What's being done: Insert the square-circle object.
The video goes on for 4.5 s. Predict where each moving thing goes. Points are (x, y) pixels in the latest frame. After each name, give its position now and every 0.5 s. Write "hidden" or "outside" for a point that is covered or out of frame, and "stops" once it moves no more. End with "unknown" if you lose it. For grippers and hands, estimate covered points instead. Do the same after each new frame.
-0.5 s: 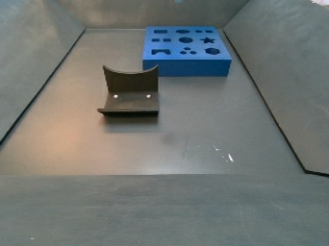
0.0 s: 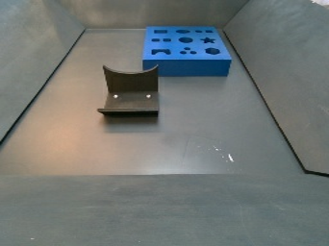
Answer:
light blue two-pronged peg: hidden hidden (199, 10) (200, 11) (200, 13) (202, 13) (203, 14) (204, 14) (206, 14) (207, 15)

